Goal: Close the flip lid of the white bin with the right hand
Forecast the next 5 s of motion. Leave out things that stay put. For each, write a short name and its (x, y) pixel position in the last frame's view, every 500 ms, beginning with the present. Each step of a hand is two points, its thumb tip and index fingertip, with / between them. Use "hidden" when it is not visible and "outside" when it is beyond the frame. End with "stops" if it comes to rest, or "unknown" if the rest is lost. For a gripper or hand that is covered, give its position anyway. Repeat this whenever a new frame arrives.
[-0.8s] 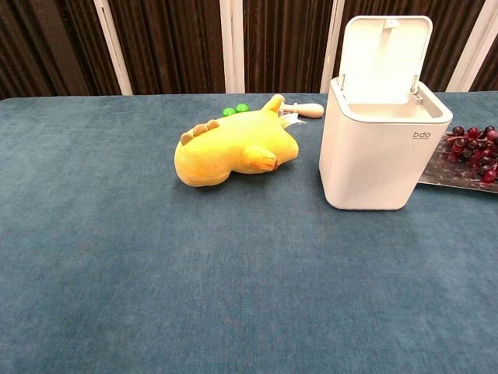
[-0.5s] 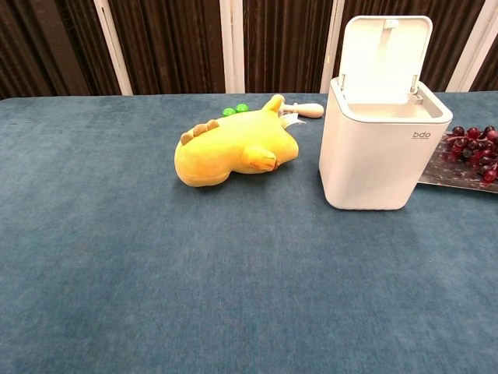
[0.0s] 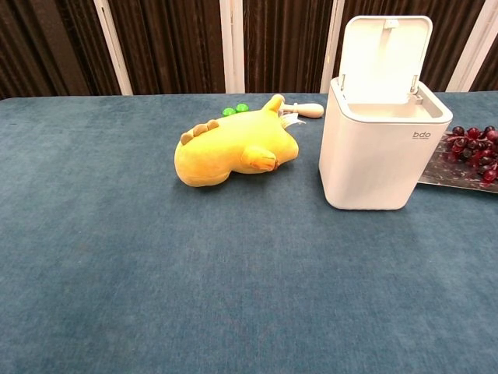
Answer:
white bin flip lid: (384, 59) (384, 59) (384, 59) (384, 59) (384, 59) (381, 58) (387, 61) (391, 75) (388, 92) (387, 98) (387, 98)
right robot hand: outside outside outside (461, 28)/(437, 6) (442, 29)/(423, 6) (432, 38)/(423, 16) (431, 39)/(405, 23) (442, 65)/(408, 54) (439, 102)/(402, 93) (434, 100)/(397, 90) (469, 48)/(434, 39)

